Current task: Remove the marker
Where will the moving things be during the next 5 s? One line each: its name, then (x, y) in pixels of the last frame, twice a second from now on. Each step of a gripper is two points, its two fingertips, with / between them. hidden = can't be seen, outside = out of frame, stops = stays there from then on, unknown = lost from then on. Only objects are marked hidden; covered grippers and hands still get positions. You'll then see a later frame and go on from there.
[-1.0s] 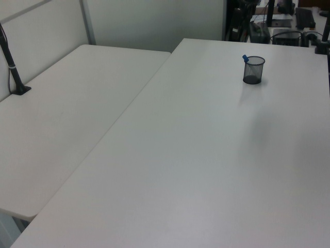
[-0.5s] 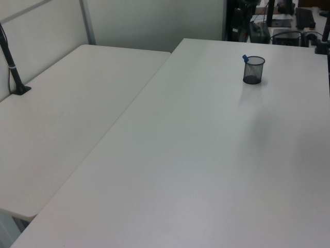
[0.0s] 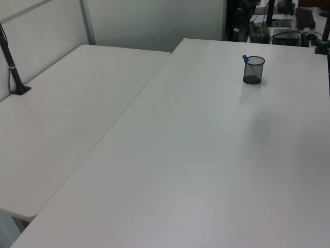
blue and white marker: (251, 67) (251, 67) (251, 67) (251, 67) (251, 67) (250, 66) (252, 51) (260, 40) (260, 67) (247, 93) (241, 101)
gripper: (245, 28)/(236, 37) (254, 22)/(253, 34) (251, 31)/(248, 44) (250, 46)/(247, 58) (246, 55)/(243, 62) (244, 57)/(243, 60) (244, 40)/(243, 42) (255, 21)/(254, 22) (249, 61)/(248, 63) (235, 86)/(234, 88) (228, 96)/(226, 98)

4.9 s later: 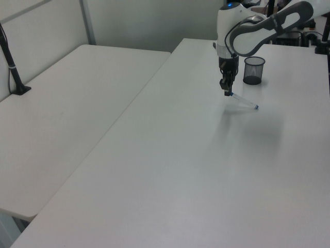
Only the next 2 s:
gripper: (229, 94)/(227, 96) (229, 93)/(223, 101) (231, 75)/(223, 86) (252, 34)/(243, 43) (268, 22)/(258, 30)

